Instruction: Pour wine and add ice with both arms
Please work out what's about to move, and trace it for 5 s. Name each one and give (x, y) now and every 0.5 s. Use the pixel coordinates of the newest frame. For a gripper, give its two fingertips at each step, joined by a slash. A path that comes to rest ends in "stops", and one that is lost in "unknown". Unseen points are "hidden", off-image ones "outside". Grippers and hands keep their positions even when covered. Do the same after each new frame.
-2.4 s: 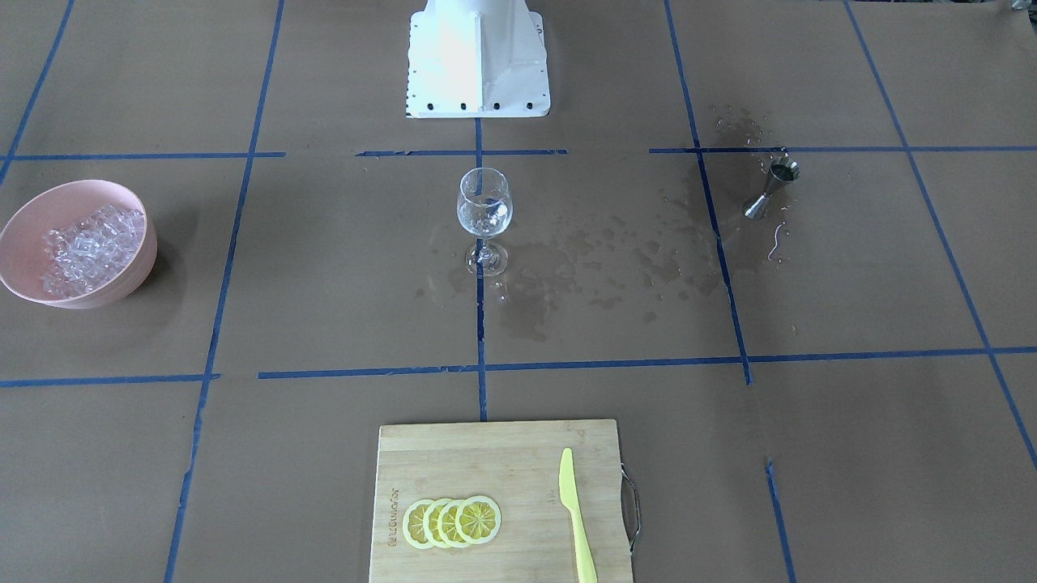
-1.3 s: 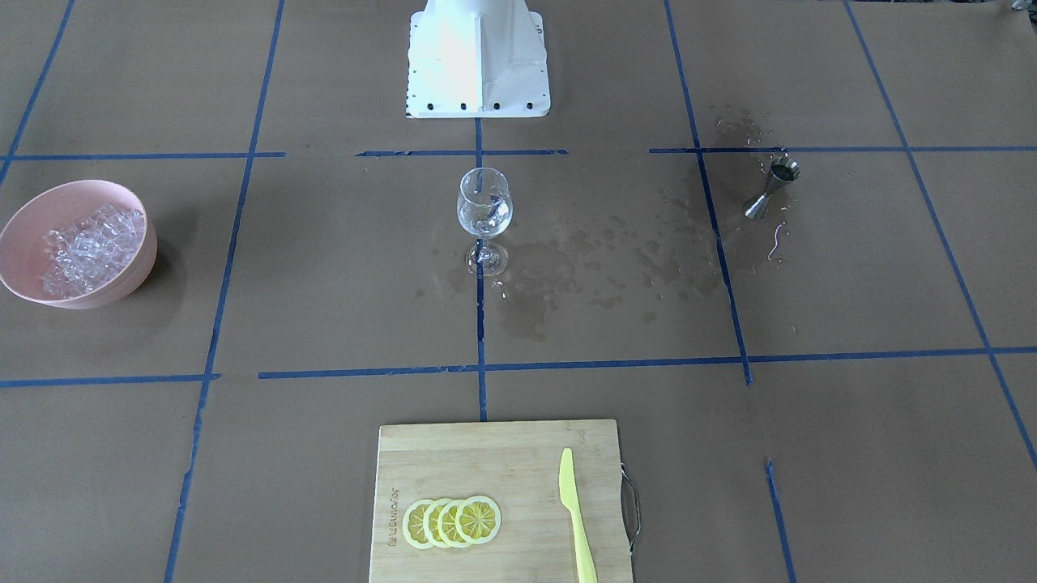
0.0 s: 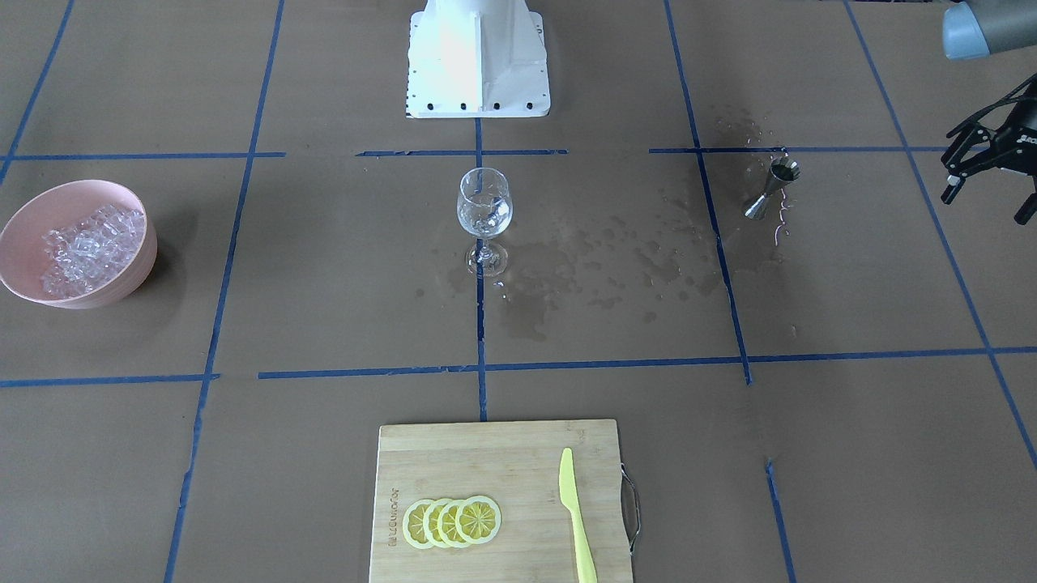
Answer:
robot's left gripper: (1019, 222)/(951, 203) (971, 197)/(906, 183) (925, 195)/(866, 186) (905, 186)/(847, 179) (851, 171)/(799, 156) (821, 158)/(772, 139) (798, 157)/(748, 141) (795, 165)/(743, 153) (796, 168)/(745, 157) (798, 181)/(746, 172) (802, 191)/(749, 184)

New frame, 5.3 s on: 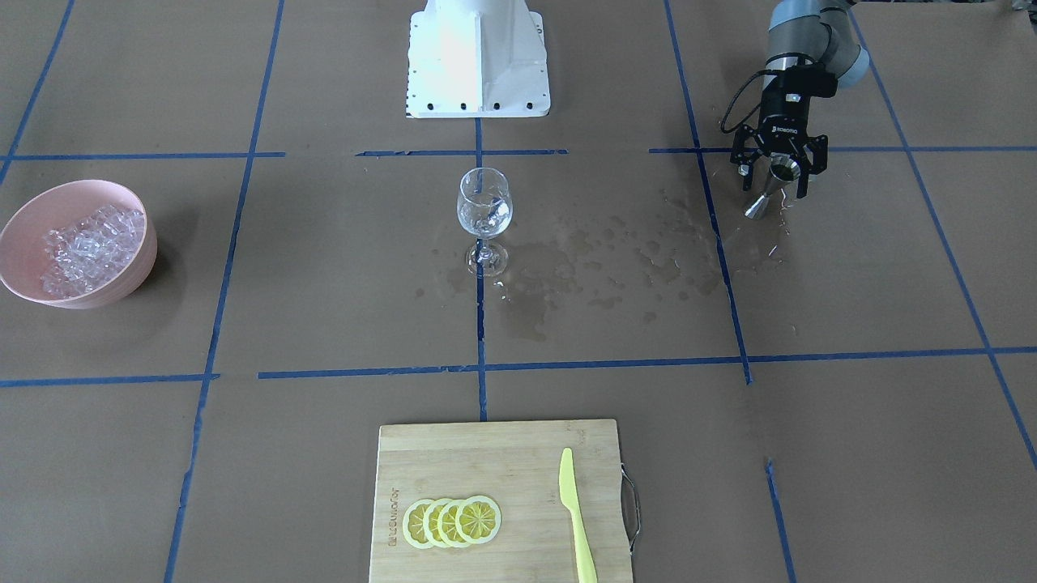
steel jigger: (773, 186) (773, 186) (771, 183) (770, 179) (765, 174) (698, 172) (625, 170) (569, 169) (555, 173) (540, 176) (533, 179)
robot's left gripper: (800, 197)/(748, 190) (794, 202)/(750, 197) (777, 204)/(756, 201) (774, 201)/(762, 199) (762, 195)/(749, 192) (694, 196)/(681, 193) (618, 197)/(605, 194) (564, 189)/(551, 187) (550, 187)/(538, 187) (542, 196)/(532, 197) (531, 202)/(524, 205)

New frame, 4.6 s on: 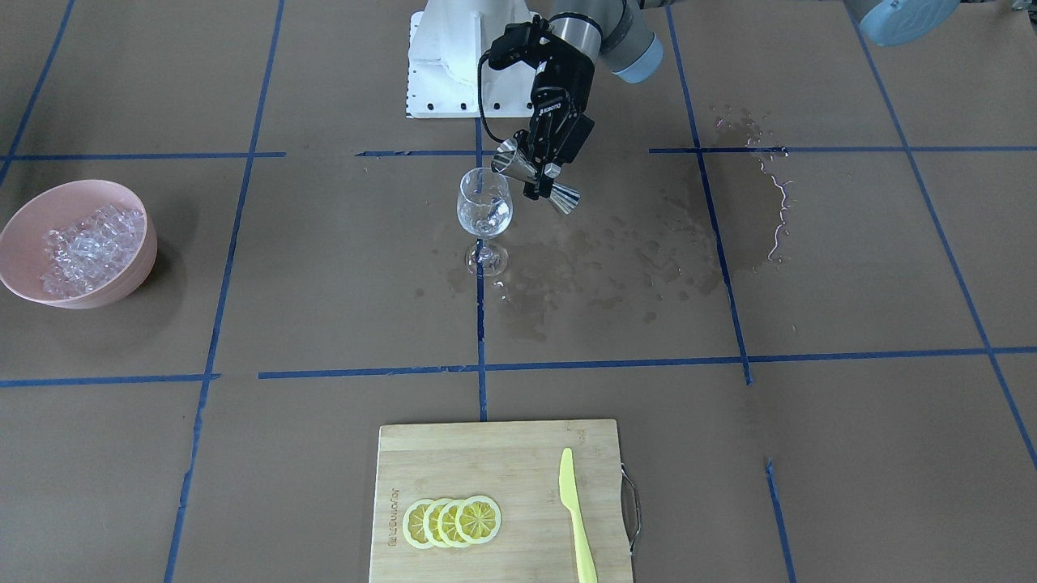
steel jigger: (536, 177) (532, 179) (531, 180) (534, 176) (537, 172) (553, 169) (560, 165) (561, 160) (562, 154) (602, 156) (667, 163)
robot's left gripper: (540, 197)/(531, 199) (530, 201)/(524, 204) (534, 198)/(531, 203) (536, 198)/(538, 203) (539, 191)/(540, 197) (562, 186)/(556, 191) (570, 181)/(561, 185) (572, 180)/(561, 183) (570, 178)/(557, 179) (571, 172)/(555, 171) (625, 186)/(610, 184)

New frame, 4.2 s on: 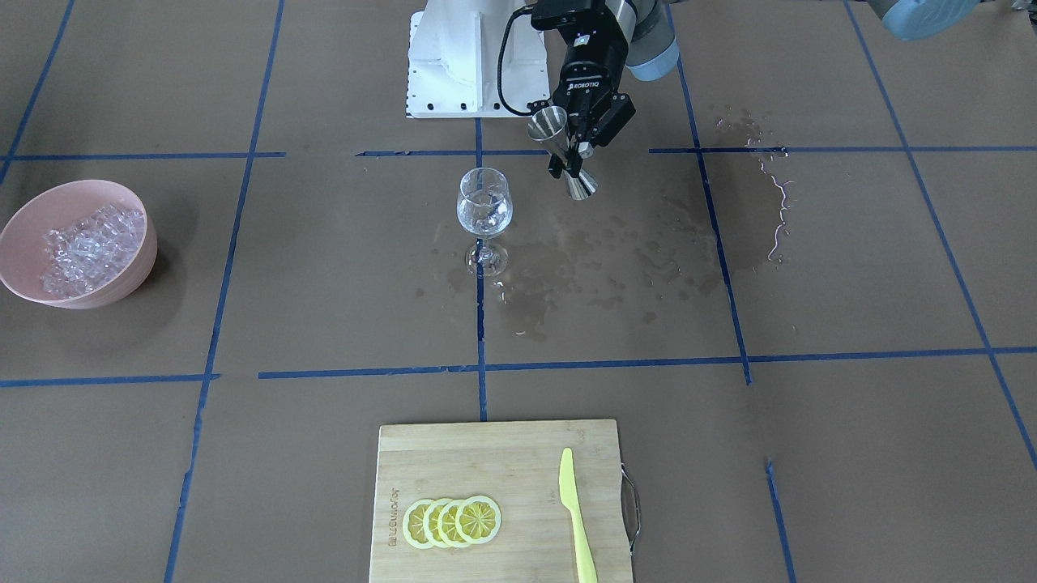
steel jigger: (562, 152) (627, 159) (692, 166) (750, 173) (779, 177) (792, 175) (790, 171) (783, 172) (776, 174) stops
robot's left gripper: (570, 176)/(556, 176) (577, 174)/(561, 172) (662, 190)/(647, 188) (763, 197)/(748, 196) (791, 206)/(777, 204) (792, 196)/(779, 192) (783, 189)/(771, 185) (776, 192)/(765, 188) (767, 193)/(756, 188) (767, 193)/(752, 188) (771, 194)/(748, 185)

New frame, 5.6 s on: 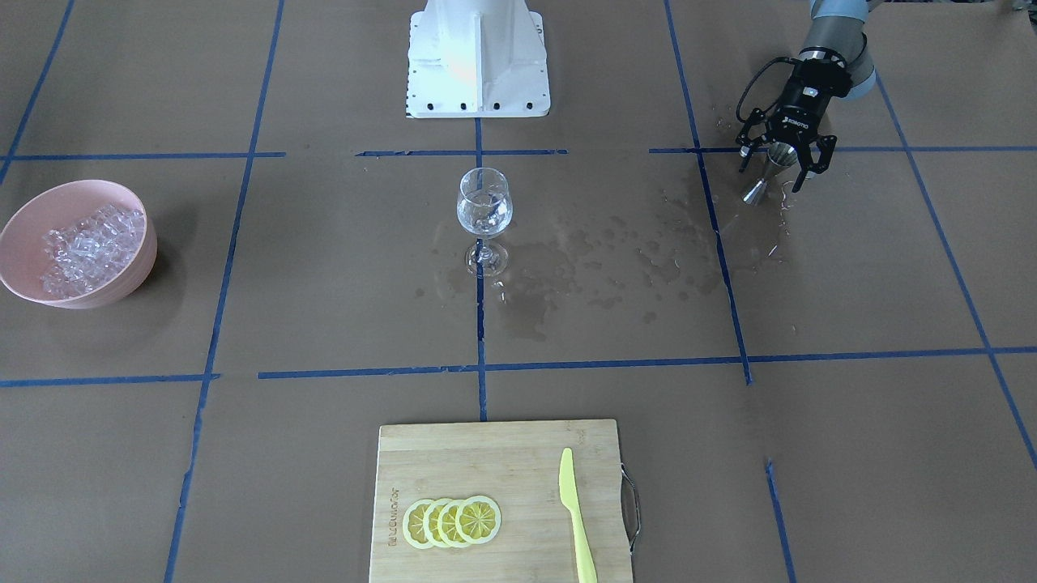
robot's left gripper: (792, 191)/(743, 172) (803, 183)/(756, 161) (843, 170)/(797, 146) (881, 185)/(829, 166) (926, 218)/(867, 205) (971, 259)/(906, 245) (990, 285)/(924, 264) (967, 250)/(911, 236) (943, 218)/(894, 206) (1033, 226)/(971, 212) outside
robot's right gripper: outside outside outside outside outside outside outside outside (59, 231)/outside (97, 242)/(36, 248) (110, 249)/(54, 255)

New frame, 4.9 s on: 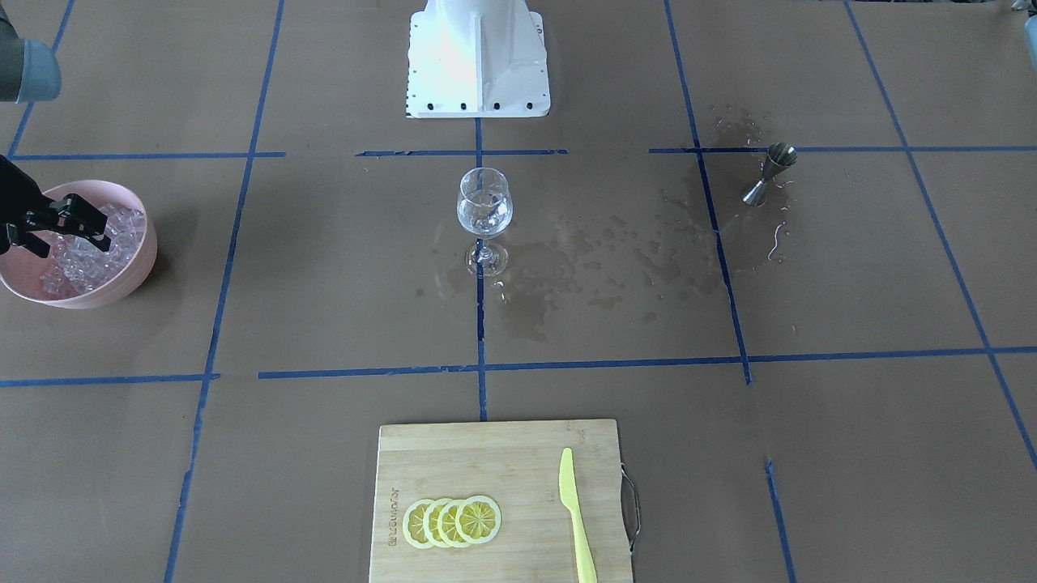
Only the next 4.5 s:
clear ice cube: (92, 249) (92, 249) (133, 241) (260, 217) (383, 195) (474, 183) (484, 183) (484, 193) (484, 203) (484, 212)
robot's left gripper: outside outside outside outside outside/(1027, 199) outside/(1026, 198) outside/(1026, 198) outside/(1029, 201) outside outside
robot's right gripper: (107, 247)/(50, 254) (107, 252)/(83, 255) (121, 234)/(104, 238) (226, 223)/(210, 226) (416, 191)/(397, 192) (492, 190)/(473, 190) (505, 186)/(471, 186) (391, 202)/(327, 200) (120, 256)/(43, 262) outside

